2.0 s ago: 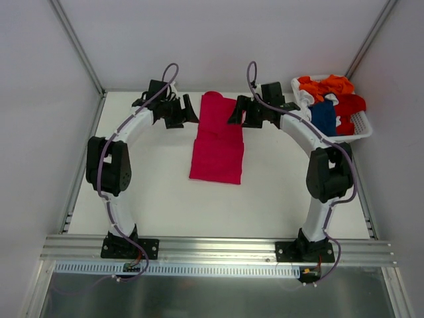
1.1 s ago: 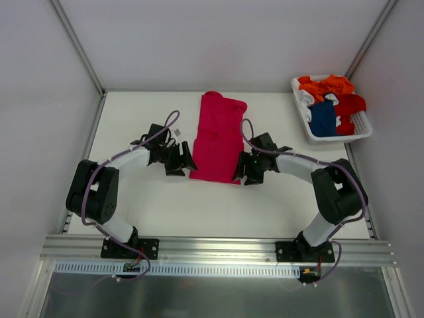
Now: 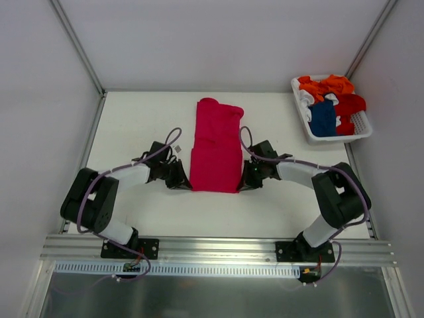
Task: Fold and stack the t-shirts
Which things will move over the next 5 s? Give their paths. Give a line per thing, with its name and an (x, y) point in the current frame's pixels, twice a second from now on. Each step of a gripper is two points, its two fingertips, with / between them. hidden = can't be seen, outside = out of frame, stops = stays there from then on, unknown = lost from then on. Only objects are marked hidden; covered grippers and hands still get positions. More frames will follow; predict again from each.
crimson t-shirt: (217, 147) (218, 156) (218, 148) (218, 141) (221, 136) (220, 126) (215, 120) (209, 113) (209, 113) (210, 124) (212, 148)
robot's left gripper: (192, 187)/(192, 187) (193, 194)/(193, 193) (192, 149)/(192, 149) (196, 130)/(196, 130) (198, 123)/(199, 123) (194, 122)/(194, 121) (176, 107)/(189, 95) (184, 120)/(200, 111) (181, 127)/(198, 118) (191, 130)/(194, 128) (194, 160)/(194, 160)
robot's right gripper: (238, 189)/(238, 189) (244, 195)/(244, 195) (240, 153)/(240, 153) (241, 128)/(241, 128) (241, 120)/(241, 120) (235, 114)/(235, 114) (227, 88)/(238, 93) (227, 111)/(240, 113) (220, 119)/(234, 119) (226, 127)/(228, 127) (231, 163)/(231, 164)

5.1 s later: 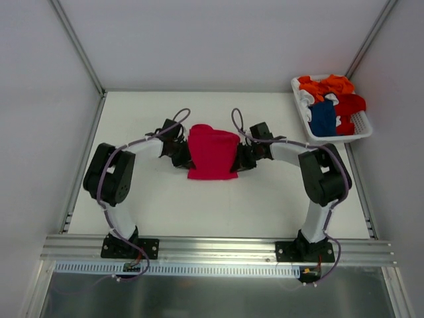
crimson t-shirt: (213, 153) (209, 173) (209, 173) (209, 173) (209, 173) (209, 173) (209, 173) (209, 173) (209, 172) (208, 170) (207, 163)
robot's left gripper: (194, 168)/(195, 167) (182, 173)/(197, 168) (175, 145)/(188, 143) (178, 143)/(190, 142) (179, 146)/(191, 145) (180, 154)/(190, 152) (185, 154)/(190, 153) (188, 155)/(188, 155) (183, 146)/(183, 146) (183, 146)/(183, 146) (183, 135)/(183, 135)
robot's right gripper: (231, 171)/(231, 171) (231, 176)/(242, 175) (229, 162)/(241, 155) (227, 154)/(236, 146) (226, 159)/(232, 153) (227, 160)/(227, 160) (227, 160)/(227, 160) (227, 160)/(227, 160) (234, 156)/(234, 156) (235, 156)/(235, 156) (234, 151)/(234, 151)

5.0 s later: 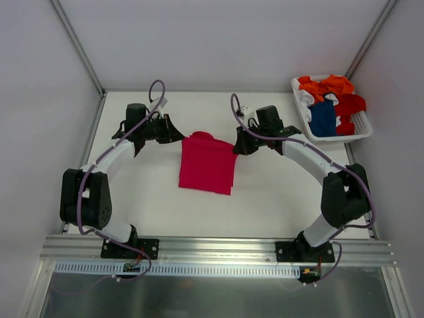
crimson t-shirt: (207, 164) (207, 158) (207, 154) (207, 151) (207, 150) (201, 143) (179, 124) (143, 110) (118, 109) stops
robot's left gripper: (183, 136)/(183, 136) (185, 123)/(186, 123) (184, 119)/(195, 116) (175, 130)/(191, 126) (180, 145)/(193, 141) (189, 146)/(190, 146) (165, 121)/(166, 121) (118, 109)/(119, 108) (96, 111)/(102, 108) (87, 98)/(105, 92) (128, 107)/(146, 104)
robot's right gripper: (234, 151)/(234, 151) (233, 142)/(233, 142) (230, 138)/(240, 137) (226, 144)/(244, 147) (226, 153)/(237, 157) (220, 141)/(228, 145) (253, 119)/(269, 126) (254, 134)/(270, 141) (244, 143)/(261, 149) (242, 139)/(259, 144) (241, 139)/(257, 143)

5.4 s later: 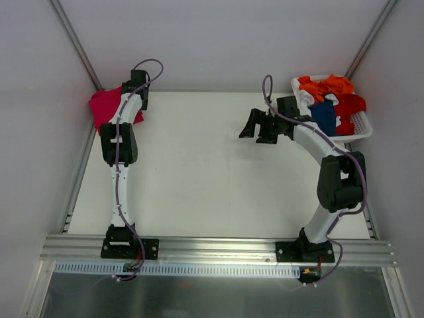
robot's left gripper: (124, 106)/(137, 108) (136, 113)/(138, 113) (136, 120)/(137, 120) (117, 102)/(136, 103) (119, 116)/(140, 111) (135, 126)/(156, 121) (135, 132)/(155, 126) (134, 133)/(155, 126) (133, 132)/(154, 127) (134, 131)/(156, 129) (125, 132)/(147, 125)
robot's right gripper: (240, 136)/(256, 141) (240, 136)/(256, 141) (241, 138)/(257, 142) (240, 132)/(256, 136) (242, 125)/(259, 128) (269, 111)/(292, 113) (268, 116)/(289, 120) (266, 117)/(287, 121) (267, 118)/(288, 122) (267, 116)/(288, 121) (266, 113)/(287, 117)

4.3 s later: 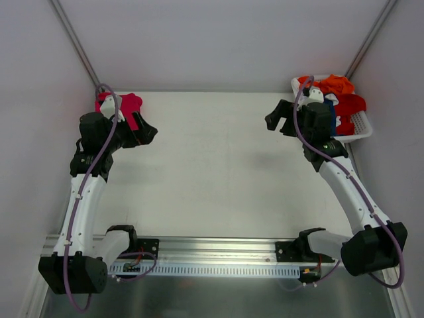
robot's left gripper: (134, 132)/(156, 129) (128, 131)/(151, 128) (126, 132)/(146, 122) (125, 133)/(147, 125) (130, 135)/(151, 129) (126, 136)/(144, 122) (103, 139)/(117, 120) (139, 133)/(158, 124) (140, 131)/(160, 124) (96, 116)/(113, 101) (112, 118)/(116, 110)
robot's right gripper: (267, 117)/(288, 121) (266, 114)/(287, 119) (267, 109)/(288, 114) (262, 111)/(283, 116) (261, 114)/(283, 117) (253, 112)/(271, 116) (228, 112)/(244, 117) (260, 97)/(278, 101) (253, 105)/(271, 109) (249, 108)/(266, 111) (244, 107)/(261, 110)

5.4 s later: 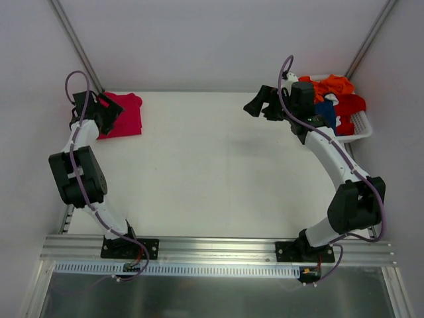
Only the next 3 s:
robot's left gripper: (115, 125)/(125, 109) (134, 143)/(155, 139) (135, 143)/(156, 138) (134, 142)/(155, 137) (134, 142)/(155, 136) (138, 135)/(156, 129) (143, 133)/(159, 128)
robot's right gripper: (245, 107)/(262, 110) (254, 114)/(273, 118) (256, 125)/(274, 129) (256, 123)/(274, 127) (255, 123)/(273, 127) (254, 115)/(272, 118) (254, 114)/(272, 116)

